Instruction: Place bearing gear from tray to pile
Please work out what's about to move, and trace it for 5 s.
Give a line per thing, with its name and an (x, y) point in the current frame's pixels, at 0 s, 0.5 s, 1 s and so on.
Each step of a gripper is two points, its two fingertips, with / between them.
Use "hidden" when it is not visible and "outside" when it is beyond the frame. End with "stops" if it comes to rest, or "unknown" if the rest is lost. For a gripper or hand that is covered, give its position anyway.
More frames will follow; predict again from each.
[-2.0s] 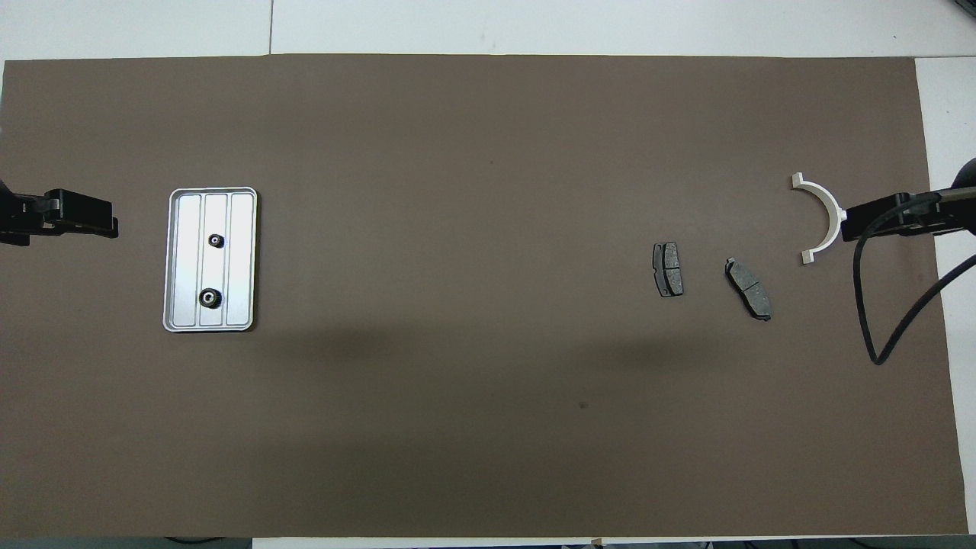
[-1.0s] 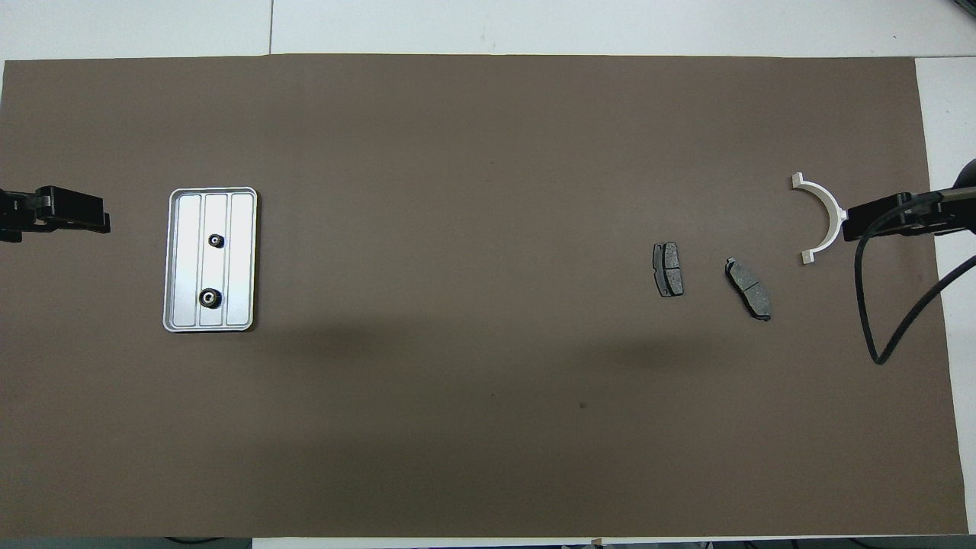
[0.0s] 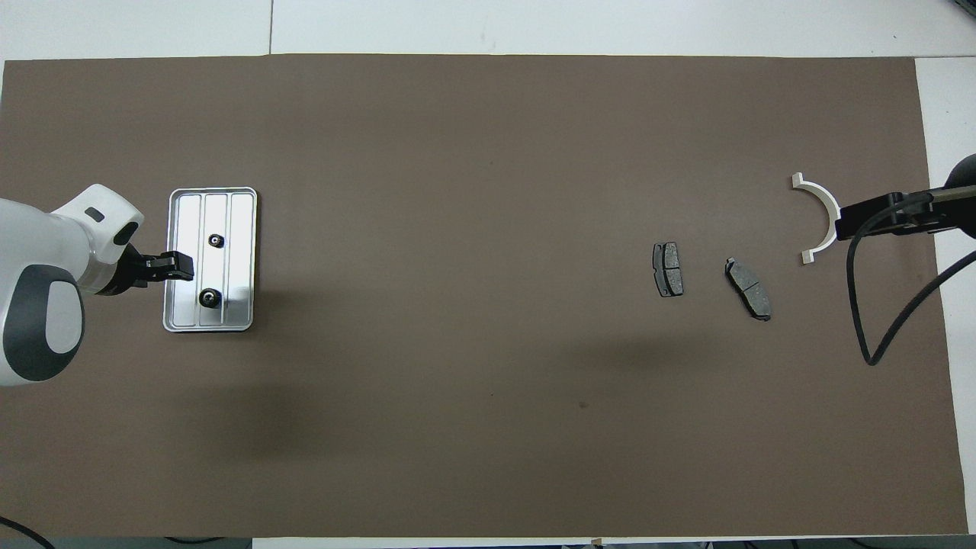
larger black bearing gear: (210, 297) (210, 297) (210, 297) (210, 297) (212, 296) (254, 275) (363, 223) hidden hidden (427, 265) (427, 265)
robot's left gripper: (185, 271)/(142, 279) (215, 282)/(176, 289) (218, 288)/(184, 294) (219, 289)/(185, 295) (217, 291)/(192, 296) (232, 270)/(212, 275) (365, 235)/(345, 243) (433, 254)/(416, 262) (432, 256)/(415, 264) (426, 233)/(380, 257) (342, 198)/(298, 233)
robot's right gripper: (929, 223)/(844, 229) (919, 222)/(834, 230) (907, 223)/(823, 233) (905, 228)/(821, 238) (903, 229)/(819, 239) (901, 229)/(818, 239) (901, 230)/(817, 239) (889, 233)/(805, 238) (841, 245)/(758, 234) (729, 259)/(655, 240) (578, 275)/(522, 246)

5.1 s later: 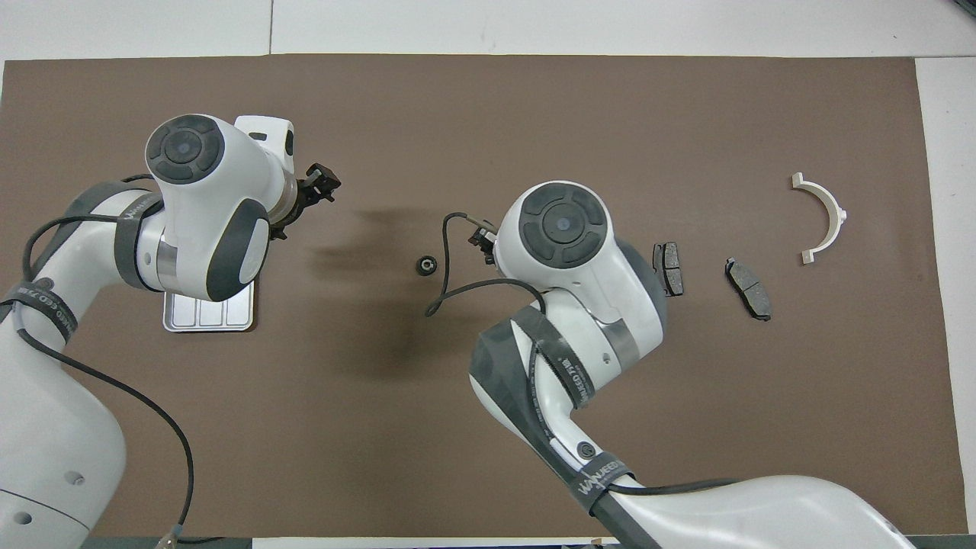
smaller black bearing gear: hidden (217, 239) (217, 239) (217, 239) (217, 239) (217, 239) (217, 239) (217, 239) (217, 239) (220, 236) (238, 222)
robot's left gripper: (325, 195)/(282, 230) (251, 197)/(200, 218) (229, 215)/(175, 220) (238, 232)/(194, 235) (225, 233)/(187, 236) (223, 233)/(189, 236) (224, 236)/(192, 238) (223, 236)/(196, 239) (221, 237)/(207, 238) (213, 234)/(199, 235) (204, 227)/(191, 229)
robot's right gripper: (544, 282)/(495, 249) (473, 295)/(432, 260) (461, 281)/(421, 247) (443, 289)/(406, 256) (446, 285)/(409, 251) (440, 281)/(406, 249) (439, 279)/(409, 250) (437, 275)/(412, 250) (435, 270)/(415, 250) (433, 266)/(419, 251) (464, 244)/(449, 231)

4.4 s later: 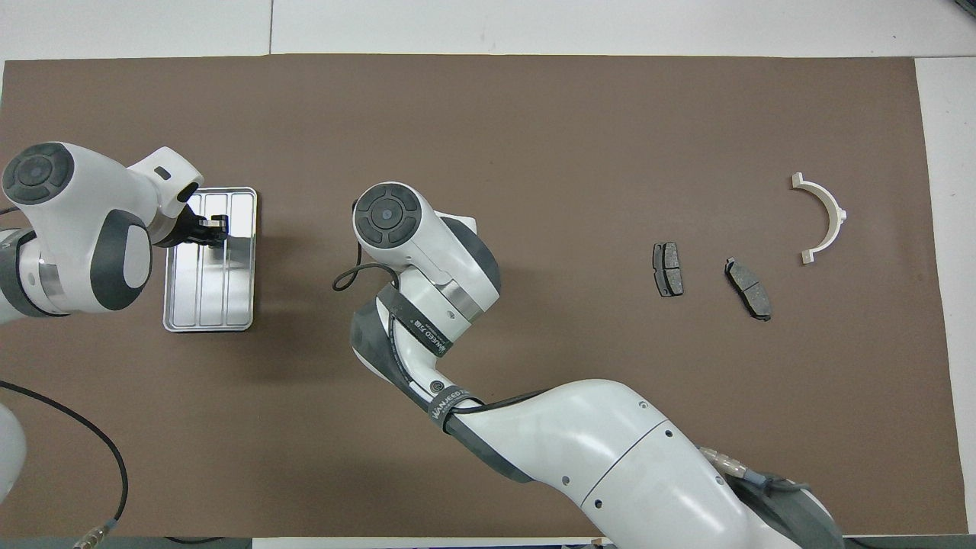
smaller black bearing gear: (217, 239) (234, 225) (252, 211) hidden hidden hidden hidden (419, 250) stops
robot's left gripper: (216, 236)/(202, 237) (205, 227)/(191, 228) (219, 218)/(205, 220) (369, 221)/(355, 225) (428, 237)/(415, 241) (422, 244)/(410, 248) (419, 231)/(388, 242) (267, 204)/(200, 230) (125, 242)/(42, 265) (107, 239)/(25, 261) (126, 233)/(47, 253)
robot's right gripper: (433, 266)/(418, 251) (452, 253)/(437, 241) (501, 231)/(482, 218) (644, 193)/(617, 187) (723, 169)/(699, 169) (727, 175)/(706, 177) (720, 178)/(700, 179) (716, 181)/(697, 182) (721, 183)/(684, 186) (676, 201)/(635, 198) (557, 253)/(517, 236)

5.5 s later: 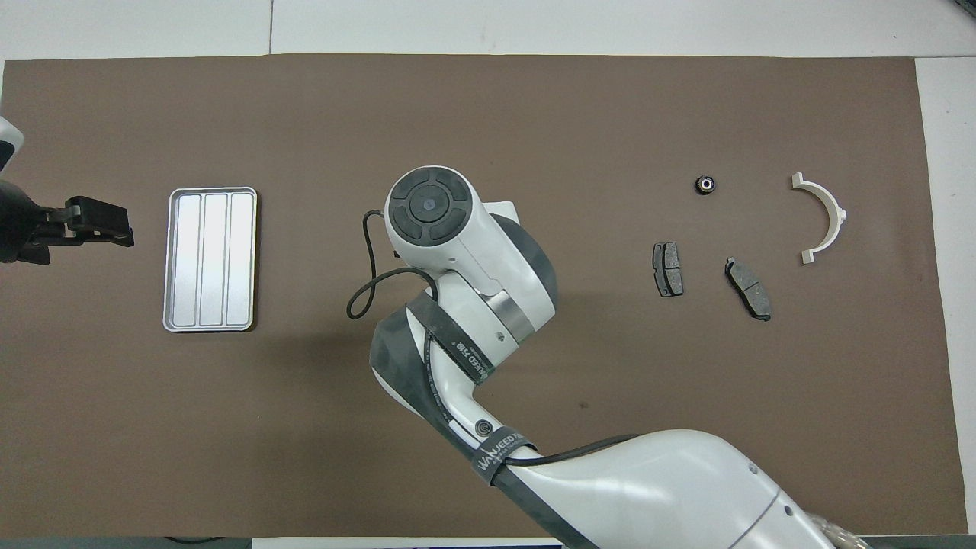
robot's right gripper: (470, 279)/(435, 257) (451, 268)/(419, 246) (438, 265)/(406, 244) (439, 273)/(407, 253) (441, 271)/(411, 253) (437, 262)/(414, 248) (433, 256)/(416, 245) (431, 253)/(420, 246) (483, 227)/(470, 221) (628, 164)/(610, 163) (735, 136)/(719, 138)

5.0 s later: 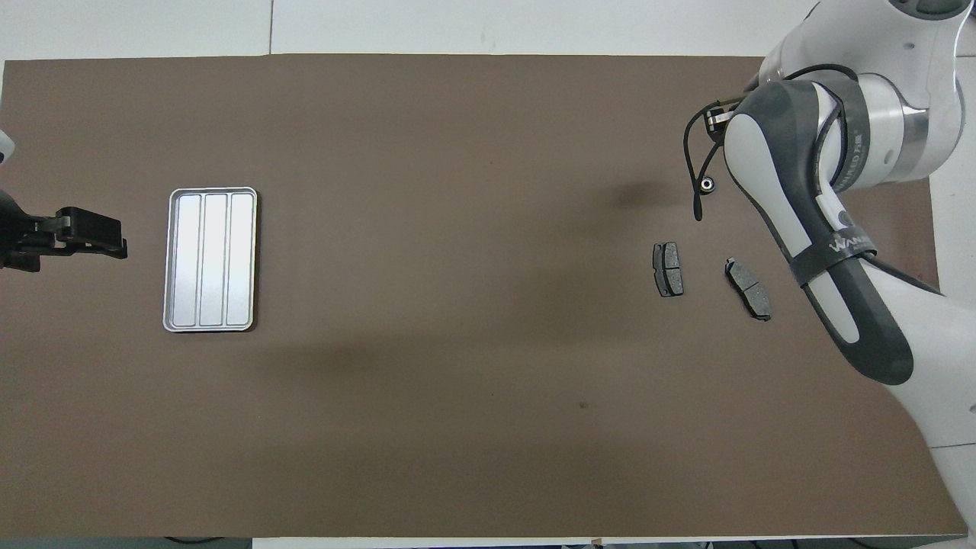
robot's right gripper: (735, 136)/(720, 139) (750, 161)/(737, 164) (743, 163)/(730, 166) (749, 162)/(728, 167) (772, 161)/(717, 174) (821, 163)/(754, 180) (868, 198)/(792, 216) (924, 211)/(840, 227) (936, 249)/(847, 255) (926, 250)/(840, 255) (926, 251)/(840, 256)

